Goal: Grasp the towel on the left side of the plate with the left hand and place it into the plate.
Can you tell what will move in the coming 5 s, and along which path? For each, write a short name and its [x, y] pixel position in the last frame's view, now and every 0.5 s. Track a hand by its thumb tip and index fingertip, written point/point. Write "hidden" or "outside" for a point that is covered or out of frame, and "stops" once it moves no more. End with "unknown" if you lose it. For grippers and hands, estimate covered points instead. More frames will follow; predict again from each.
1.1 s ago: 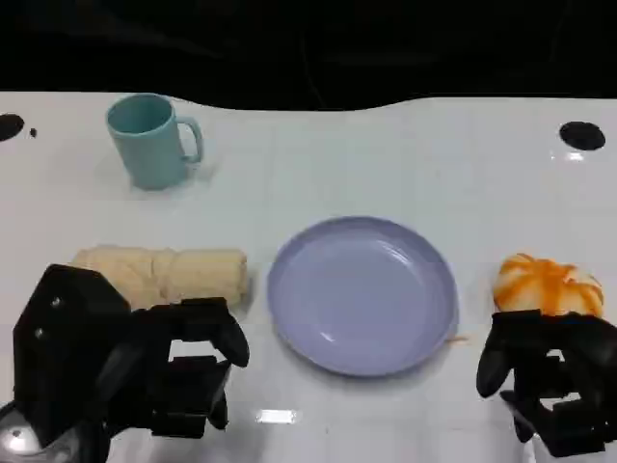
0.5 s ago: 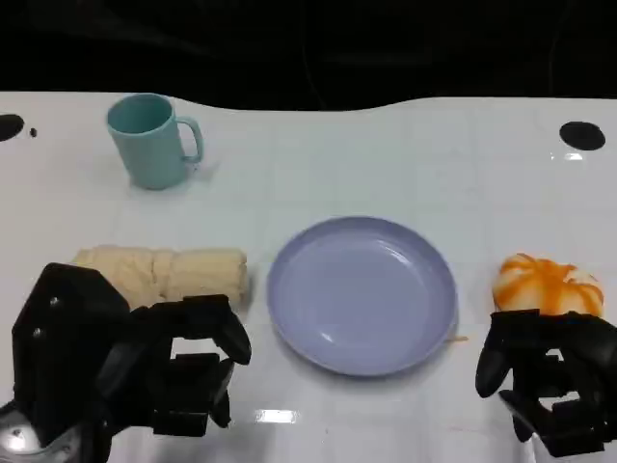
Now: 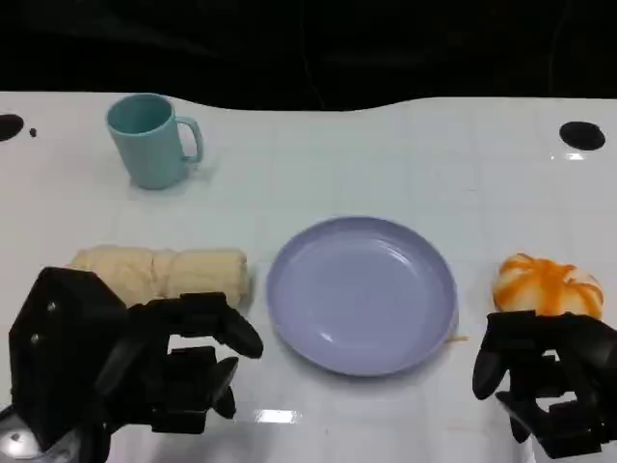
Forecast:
rolled beige towel: [156, 277] [156, 277] [156, 277] [156, 277] [156, 277] [150, 273] [181, 246] [241, 228] [301, 258] [330, 290] [324, 298]
left robot hand: [237, 358]/[258, 356] [252, 358]/[278, 294] [217, 333]/[253, 228] [186, 310]/[215, 211] [174, 298]/[192, 238] [167, 294]/[186, 239] [200, 273]/[218, 215] [258, 264]/[280, 205] [308, 291]/[341, 234] [322, 315]/[370, 243] [313, 319]/[369, 201]
right robot hand: [496, 394]/[480, 398] [492, 399]/[476, 403] [494, 399]/[477, 404] [494, 402]/[477, 406] [492, 403]/[476, 408] [493, 403]/[476, 409] [493, 400]/[476, 406] [491, 398]/[475, 403] [488, 401]/[472, 406] stops

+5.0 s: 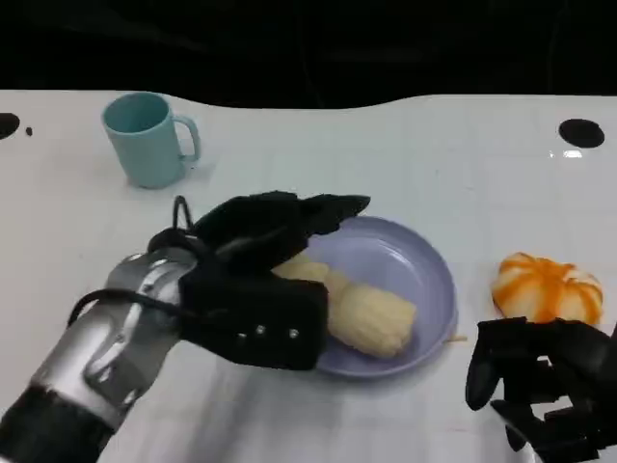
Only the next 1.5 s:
left robot hand: [313, 319]/[369, 201] [296, 341]/[327, 246] [269, 354]/[290, 307] [238, 365]/[255, 370]

